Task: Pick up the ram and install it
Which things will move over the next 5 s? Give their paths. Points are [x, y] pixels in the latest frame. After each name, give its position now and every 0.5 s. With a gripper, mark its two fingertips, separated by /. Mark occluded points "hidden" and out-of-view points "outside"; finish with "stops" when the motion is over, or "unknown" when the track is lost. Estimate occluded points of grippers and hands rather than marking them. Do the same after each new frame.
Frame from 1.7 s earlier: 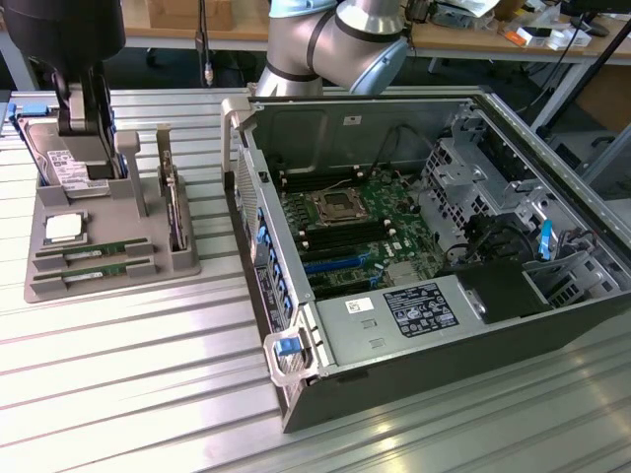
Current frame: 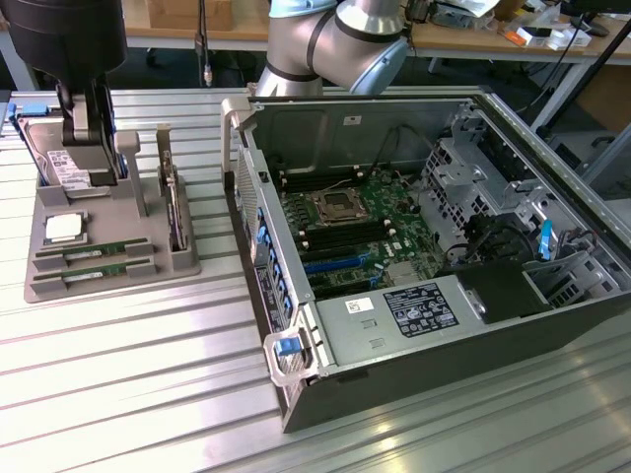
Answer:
gripper: [106, 164]/[106, 182] [106, 166]/[107, 184] [107, 168]/[107, 186] [107, 170]/[108, 188] [108, 171]/[108, 189] [108, 173]/[109, 191] [109, 175]/[109, 193] [109, 176]/[110, 194] [110, 178]/[110, 196] stops

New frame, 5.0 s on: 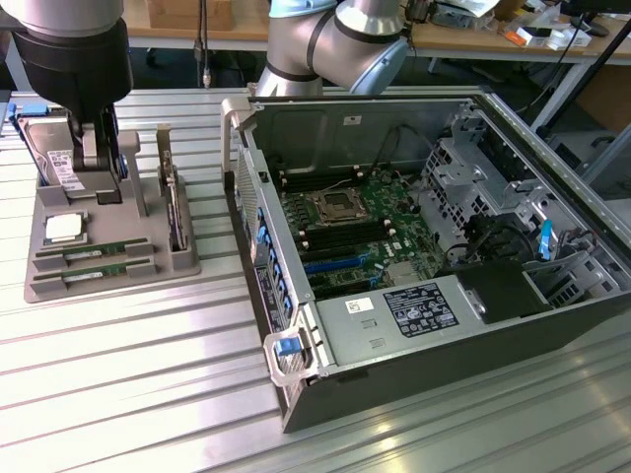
gripper: [111, 182]/[112, 200] [112, 184]/[112, 201] [112, 186]/[113, 204] [113, 187]/[113, 205] [113, 189]/[114, 207] [114, 191]/[114, 208] [114, 193]/[115, 210] [115, 195]/[116, 212] [116, 197]/[116, 215] [117, 200]/[117, 217] [117, 202]/[118, 220]

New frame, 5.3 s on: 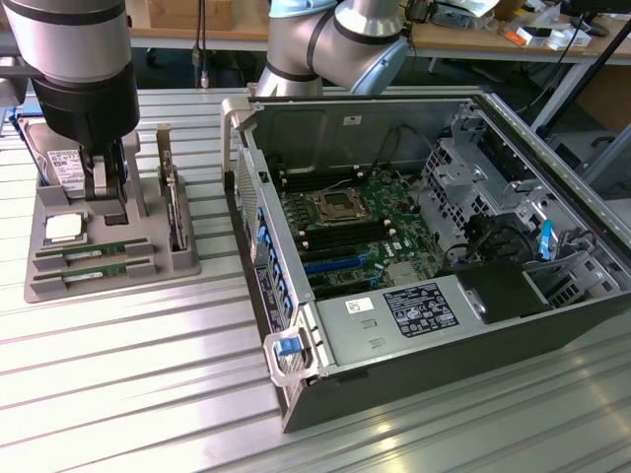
gripper: [118, 203]/[118, 221] [118, 205]/[119, 223] [119, 207]/[120, 225] [119, 209]/[120, 227] [120, 211]/[121, 229] [120, 213]/[121, 230] [121, 215]/[122, 232] [121, 217]/[122, 234] stops

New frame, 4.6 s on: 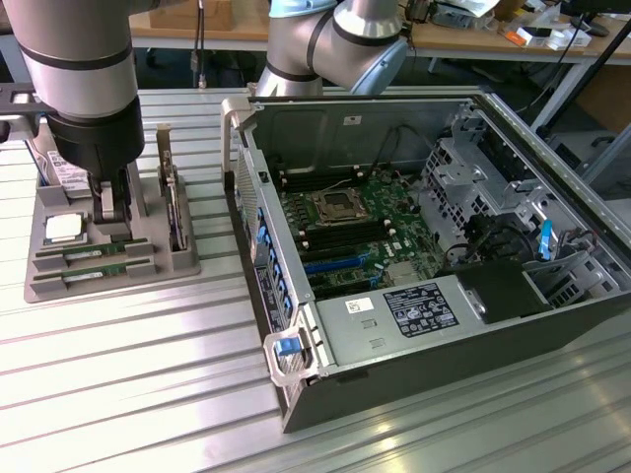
gripper: [122, 220]/[123, 237] [123, 222]/[124, 239] [123, 223]/[124, 241] [123, 225]/[124, 242] [117, 228]/[118, 245] [112, 230]/[112, 247] [110, 233]/[111, 250] [109, 235]/[110, 252] [109, 238]/[109, 255] stops

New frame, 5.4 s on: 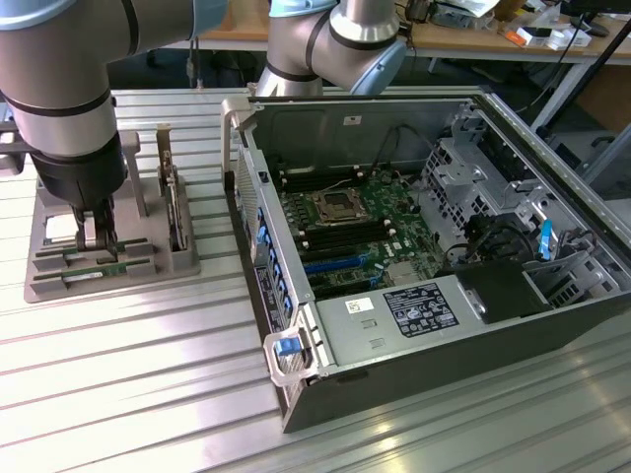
gripper: [108, 242]/[109, 259] [109, 243]/[109, 260] [109, 244]/[109, 261] [107, 246]/[108, 263] [103, 248]/[104, 266] [102, 252]/[102, 269] [103, 254]/[103, 271] [103, 256]/[104, 273] [102, 258]/[103, 275] [101, 258]/[102, 275] [102, 264]/[102, 270]

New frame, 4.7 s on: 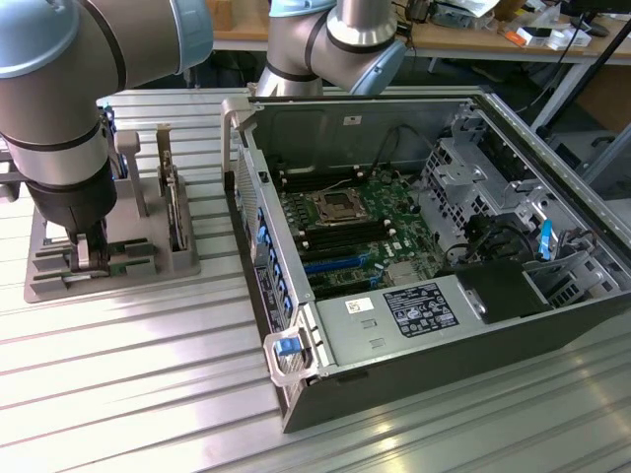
gripper: [102, 259]/[102, 274] [102, 266]/[102, 267] [102, 266]/[102, 267] [102, 266]/[102, 267] [101, 265]/[101, 266] [100, 262]/[100, 263] [99, 260]/[99, 261] stops

